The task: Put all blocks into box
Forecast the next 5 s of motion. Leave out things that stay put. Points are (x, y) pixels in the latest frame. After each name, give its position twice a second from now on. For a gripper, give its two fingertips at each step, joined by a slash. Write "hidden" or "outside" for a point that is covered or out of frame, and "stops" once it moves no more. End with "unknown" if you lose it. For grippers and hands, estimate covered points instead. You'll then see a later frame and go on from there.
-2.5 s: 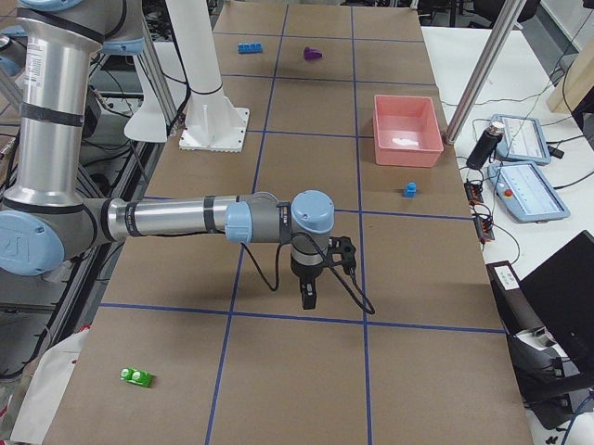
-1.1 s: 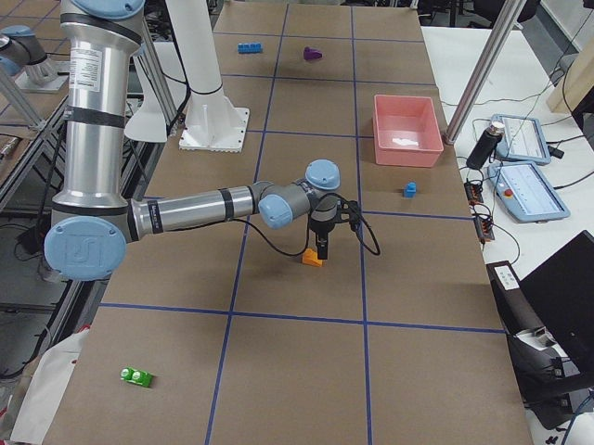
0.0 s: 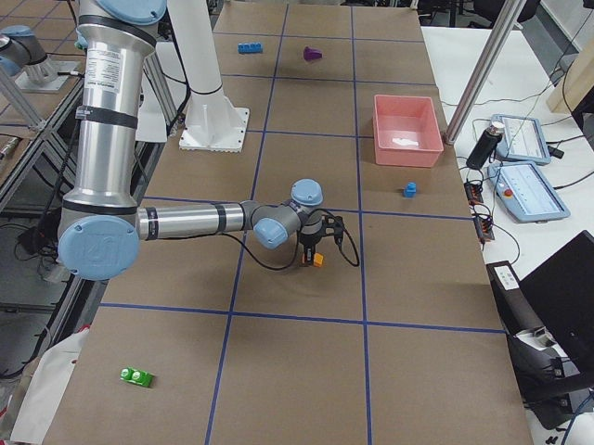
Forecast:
orange block: (313, 259) (331, 237) (362, 196) (394, 153) (420, 118) (409, 136) (404, 145) stops
robot's left gripper: outside/(330, 1) outside/(330, 1) outside/(330, 1) outside/(330, 2) outside/(330, 3) outside/(337, 3) (345, 10)/(340, 15) (328, 33)/(327, 39) (315, 46)/(316, 54) (311, 52)/(312, 59) (311, 58)/(311, 61)
robot's right gripper: (312, 253)/(311, 264) (324, 238)/(324, 247) (373, 191)/(373, 199) (411, 136)/(411, 143) (416, 114)/(416, 120) (410, 117)/(409, 128) (417, 110)/(416, 125) (423, 110)/(422, 127) (428, 116)/(428, 133) (428, 124)/(428, 142) (426, 132)/(427, 150)

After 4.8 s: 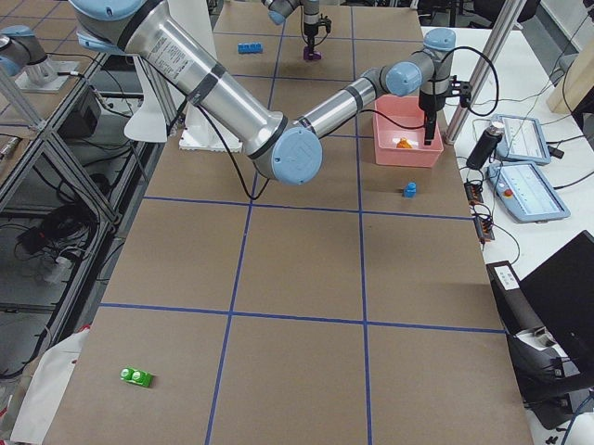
purple block: (312, 54) (328, 53) (344, 55) (364, 80) (384, 104) (398, 121) stops
small blue block: (409, 190) (409, 190) (409, 190) (409, 190) (409, 190) (409, 190) (409, 190) (412, 187) (420, 179) (427, 168) (434, 139)
robot's left gripper: (310, 57)/(310, 60) (318, 57)/(318, 60) (354, 57)/(354, 60) (398, 69)/(400, 71) (407, 89)/(409, 93) (401, 91)/(406, 102) (399, 92)/(404, 104) (399, 93)/(404, 104) (399, 93)/(403, 104) (399, 93)/(403, 104) (399, 83)/(401, 94)
robot's right gripper: (427, 128)/(427, 146) (424, 141)/(426, 159) (419, 165)/(422, 183) (416, 183)/(419, 203) (413, 187)/(416, 205) (409, 185)/(412, 203) (410, 179)/(413, 197) (409, 184)/(411, 198) (412, 185)/(413, 192) (437, 150)/(436, 157) (433, 122)/(432, 128)

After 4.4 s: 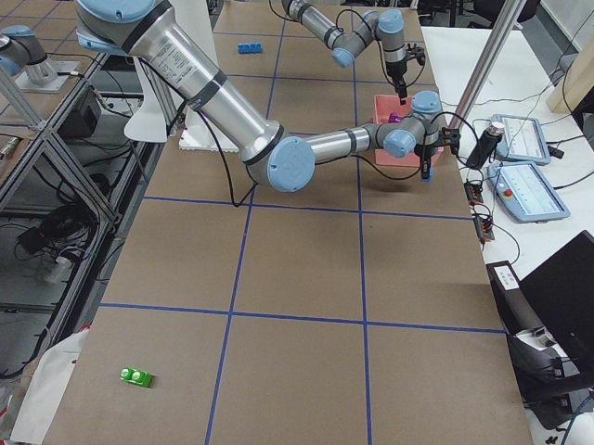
small blue block: (426, 173) (433, 144) (437, 125) hidden hidden hidden hidden hidden hidden hidden hidden
robot's left gripper: (399, 93)/(403, 104) (399, 86)/(401, 98) (396, 75)/(397, 85) (383, 69)/(384, 78) (345, 43)/(344, 53) (306, 25)/(306, 36) (277, 24)/(276, 33) (258, 38)/(257, 48) (251, 45)/(249, 54) (250, 48)/(250, 52) (250, 43)/(250, 47)
robot's right gripper: (432, 160)/(432, 167) (436, 123)/(435, 130) (426, 127)/(425, 134) (431, 122)/(428, 138) (429, 128)/(427, 145) (423, 135)/(422, 154) (414, 141)/(413, 161) (398, 142)/(398, 162) stops

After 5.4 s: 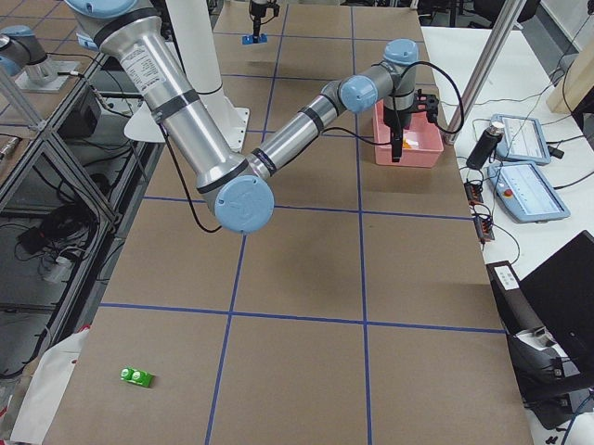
long blue block: (254, 39) (293, 50) (332, 62) hidden hidden hidden (401, 138) stops
robot's left gripper: (260, 44)/(260, 46) (288, 55)/(289, 55) (327, 65)/(330, 65) (380, 80)/(384, 81) (402, 92)/(407, 94) (400, 92)/(411, 97) (391, 88)/(400, 96) (375, 67)/(376, 80) (376, 41)/(370, 52) (378, 31)/(371, 41) (376, 30)/(369, 41)
robot's right gripper: (394, 143)/(396, 163) (393, 153)/(395, 173) (393, 163)/(395, 183) (392, 169)/(394, 189) (391, 170)/(393, 190) (390, 172)/(392, 192) (370, 182)/(372, 203) (326, 207)/(325, 229) (283, 247)/(283, 274) (222, 306)/(216, 338) (163, 343)/(151, 377)

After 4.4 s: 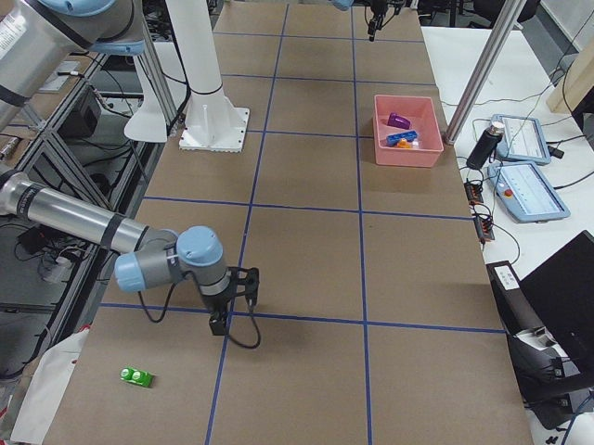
green block: (136, 377) (136, 377) (136, 377) (136, 377) (136, 377) (168, 369) (213, 353) (289, 312) (364, 270) (390, 201) (407, 148)
robot's left gripper: (378, 31)/(371, 42) (376, 30)/(369, 41) (376, 30)/(369, 41) (376, 30)/(369, 40) (376, 29)/(368, 40) (376, 29)/(368, 39) (374, 29)/(367, 39) (371, 25)/(364, 36) (367, 16)/(363, 27) (363, 2)/(359, 12) outside/(352, 5)
robot's right gripper: (234, 296)/(231, 326) (172, 338)/(161, 372) (145, 357)/(132, 391) (142, 366)/(132, 391) (142, 370)/(134, 389) (156, 372)/(152, 385) (214, 356)/(212, 368) (307, 320)/(306, 332) (378, 252)/(378, 263) (399, 192)/(399, 201) (412, 138)/(411, 145)

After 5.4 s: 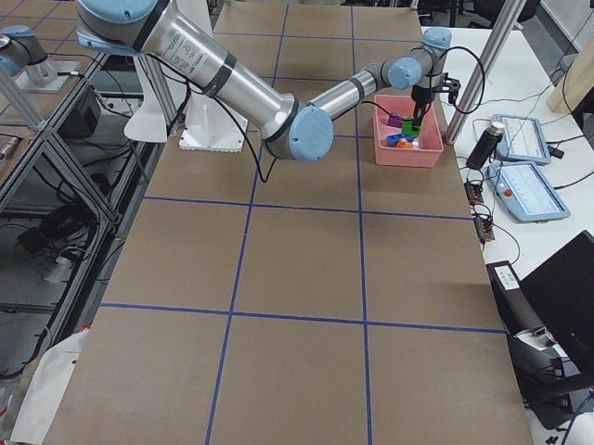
green block: (411, 128) (404, 135) (396, 141) (391, 146) hidden hidden hidden hidden (391, 146) stops
robot's left gripper: outside/(351, 4) outside/(351, 4) outside/(350, 4) outside outside stops
robot's right gripper: (415, 124)/(414, 131) (415, 123)/(414, 129) (417, 117)/(415, 131) (426, 128)/(426, 145) (430, 166)/(434, 187) (412, 240)/(420, 268) (349, 284)/(353, 315) (324, 287)/(325, 319) stops

